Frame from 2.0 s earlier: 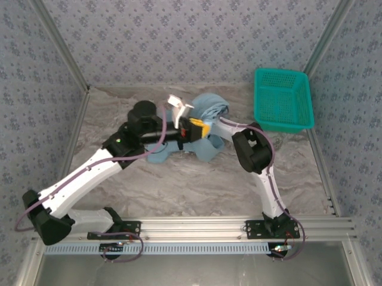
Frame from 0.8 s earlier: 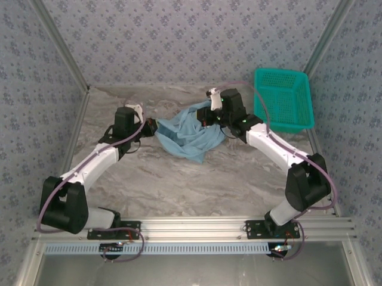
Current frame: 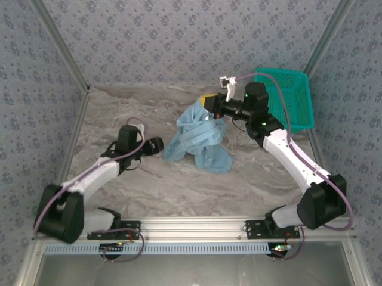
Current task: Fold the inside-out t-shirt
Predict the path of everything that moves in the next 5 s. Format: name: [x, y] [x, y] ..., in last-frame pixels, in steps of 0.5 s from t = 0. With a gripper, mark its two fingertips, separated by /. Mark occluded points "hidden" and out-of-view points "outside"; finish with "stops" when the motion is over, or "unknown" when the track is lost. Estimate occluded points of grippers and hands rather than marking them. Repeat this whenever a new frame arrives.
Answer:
light blue t-shirt: [198, 140] [198, 128] [196, 104] [193, 125] [203, 133] [199, 137] [212, 131] [225, 134] [224, 142] stops
robot's left gripper: [151, 145]/[162, 143] [186, 120]/[193, 120] [176, 109]/[176, 109] [149, 123]/[153, 122] [163, 113]/[174, 115] [190, 114]/[190, 114] [201, 131]/[203, 135] [188, 122]/[196, 130] [204, 133]/[211, 140] [210, 138]/[213, 141] [215, 138]/[215, 138]
robot's right gripper: [201, 99]/[201, 98] [201, 103]/[201, 103] [207, 57]/[207, 57] [204, 74]/[205, 73] [193, 84]/[193, 84] [195, 90]/[195, 89] [224, 66]/[224, 66] [226, 89]/[226, 89] [227, 105]/[227, 105] [228, 105]/[228, 105] [232, 99]/[232, 99]

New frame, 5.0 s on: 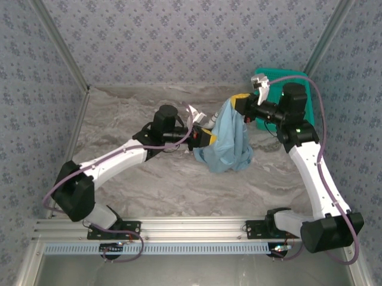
light blue t-shirt: [225, 141] [207, 144] [204, 147] [210, 151] [216, 154] [217, 155] [217, 155] [207, 145] [186, 128] [187, 143] [195, 160]
robot's left gripper: [216, 138]/[216, 138] [201, 109]/[201, 109] [201, 111]/[201, 111] [193, 110]/[201, 115] [200, 143]/[209, 150] [210, 138]/[216, 144] [215, 145]/[220, 151] [201, 117]/[201, 118] [137, 83]/[137, 83] [152, 122]/[152, 122] [177, 136]/[185, 139]
robot's right gripper: [232, 99]/[232, 99] [223, 117]/[234, 110] [198, 135]/[207, 125] [230, 130]/[230, 129] [250, 147]/[251, 147] [249, 145]/[249, 145] [250, 142]/[251, 142] [254, 131]/[254, 131] [259, 94]/[260, 94] [236, 104]/[236, 104] [230, 121]/[230, 121]

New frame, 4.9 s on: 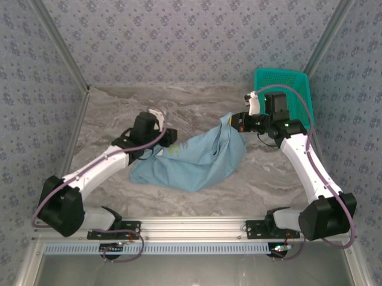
light blue t-shirt: [195, 160] [195, 159] [195, 157] [195, 152] [182, 124] [143, 75] [113, 86] [153, 93] [193, 128] [195, 144] [194, 143]
robot's left gripper: [166, 131]/[175, 132] [200, 161]/[206, 168] [201, 151]/[205, 157] [194, 142]/[194, 142] [144, 86]/[144, 86] [49, 30]/[49, 30] [14, 16]/[14, 16] [104, 63]/[104, 63] [230, 167]/[230, 167] [230, 140]/[230, 140] [227, 138]/[227, 138]
robot's right gripper: [229, 121]/[230, 121] [231, 120]/[232, 120] [232, 120]/[233, 120] [235, 119]/[236, 119] [243, 78]/[244, 77] [219, 37]/[219, 36] [166, 25]/[167, 24] [192, 35]/[192, 35] [248, 116]/[255, 117] [247, 149]/[258, 151] [223, 161]/[230, 160]

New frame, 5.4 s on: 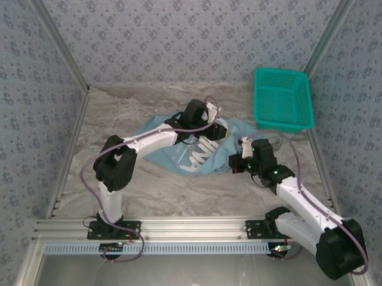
robot's left gripper: [223, 131]/[227, 132] [202, 147]/[211, 156] [214, 155]/[216, 158] [206, 145]/[206, 145] [210, 146]/[210, 146] [209, 149]/[209, 149] [208, 148]/[208, 148] [208, 149]/[208, 149] [203, 143]/[203, 143] [185, 140]/[194, 143] [208, 153]/[212, 160]
robot's right gripper: [228, 159]/[229, 159] [225, 151]/[226, 151] [226, 148]/[226, 148] [235, 142]/[235, 142] [236, 138]/[236, 138] [231, 155]/[239, 155] [206, 165]/[222, 159] [217, 155]/[227, 153] [218, 154]/[218, 154] [217, 151]/[217, 151] [218, 151]/[218, 151]

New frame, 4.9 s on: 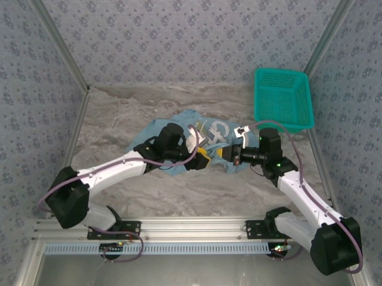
robot's left gripper: [206, 153]/[210, 160] [212, 154]/[214, 157] [213, 156]/[213, 156] [215, 147]/[215, 147] [214, 148]/[214, 148] [208, 137]/[211, 138] [201, 150]/[207, 159] [208, 150]/[214, 161] [207, 147]/[211, 153] [207, 150]/[207, 150] [192, 152]/[192, 152]
robot's right gripper: [217, 151]/[217, 151] [218, 151]/[219, 151] [221, 150]/[221, 150] [227, 147]/[234, 145] [216, 155]/[225, 148] [214, 148]/[214, 148] [220, 141]/[220, 141] [221, 140]/[221, 140] [222, 139]/[222, 139] [224, 139]/[224, 139] [228, 142]/[236, 142]

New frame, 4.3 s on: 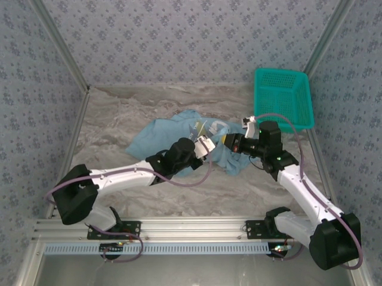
light blue t-shirt: [190, 143] [191, 143] [192, 144] [192, 144] [192, 144] [192, 144] [193, 147] [195, 150] stops
robot's left gripper: [205, 145]/[207, 148] [196, 149]/[196, 149] [191, 155]/[191, 155] [191, 158]/[191, 158] [191, 159]/[191, 159] [190, 159]/[190, 159] [200, 163]/[200, 163] [207, 194]/[208, 201] [178, 129]/[189, 134] [169, 115]/[182, 116] [189, 112]/[197, 114]
robot's right gripper: [222, 139]/[222, 139] [229, 141]/[235, 142] [221, 141]/[229, 141] [198, 142]/[207, 140] [196, 142]/[201, 140] [207, 135]/[207, 135] [235, 137]/[236, 137] [244, 175]/[252, 175] [232, 138]/[245, 139] [228, 134]/[242, 135] [230, 135]/[233, 135]

